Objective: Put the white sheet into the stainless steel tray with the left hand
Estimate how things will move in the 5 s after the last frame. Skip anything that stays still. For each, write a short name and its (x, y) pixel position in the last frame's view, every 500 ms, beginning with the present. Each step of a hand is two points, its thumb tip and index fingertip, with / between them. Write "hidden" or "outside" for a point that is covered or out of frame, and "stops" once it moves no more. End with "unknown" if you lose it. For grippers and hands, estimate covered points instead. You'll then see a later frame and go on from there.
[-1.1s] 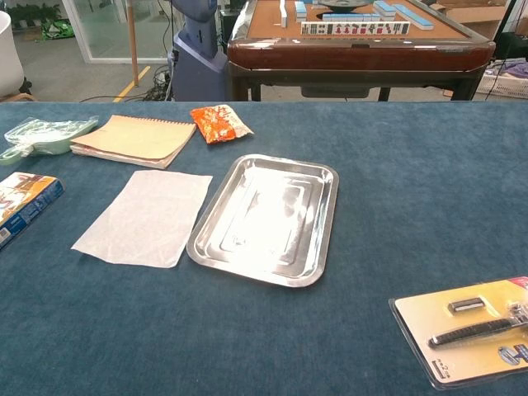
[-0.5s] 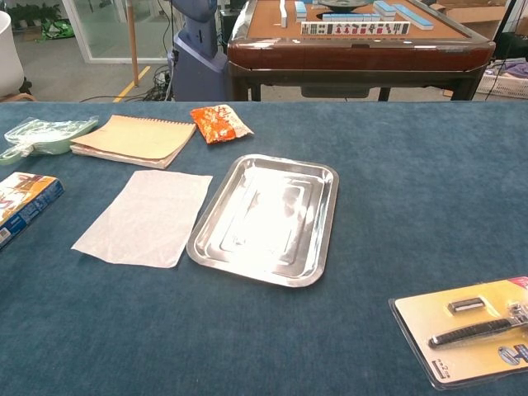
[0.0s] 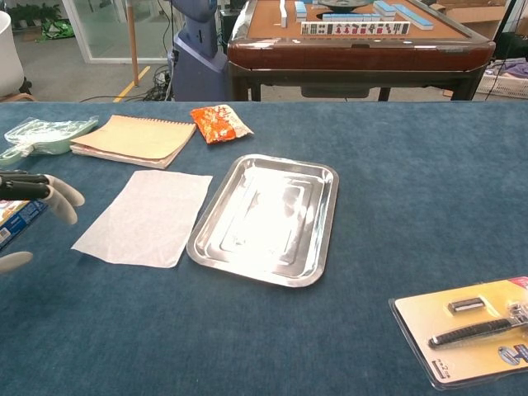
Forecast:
white sheet: (148, 217) (148, 217) (148, 217) (148, 217) (152, 211) (159, 192) (184, 157) (259, 160) (286, 212) (278, 204) (273, 205)
left robot hand: (31, 256)/(74, 222) (71, 252)/(96, 232) (77, 256)/(99, 235) (88, 255)/(101, 238) (98, 236)/(92, 231) (106, 202)/(93, 198) (142, 156)/(128, 151) (227, 172)/(215, 167) (247, 230)/(237, 225) (237, 220)/(229, 215) (231, 217)/(226, 209)

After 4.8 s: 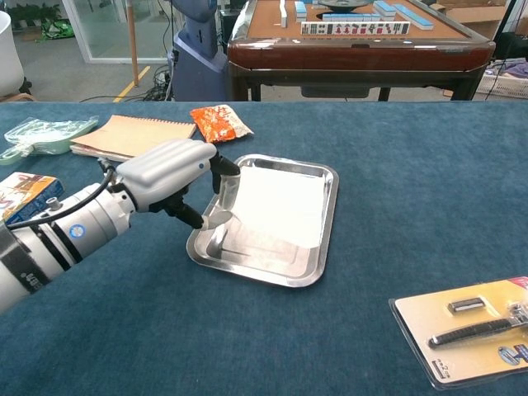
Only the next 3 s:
white sheet: (274, 203) (271, 208) (269, 214) (267, 218) stops
left robot hand: (232, 215)/(225, 209) (229, 220)/(227, 210) (226, 226)/(235, 193) (207, 225)/(233, 156) (133, 195)/(158, 114) (57, 163)/(73, 78) outside

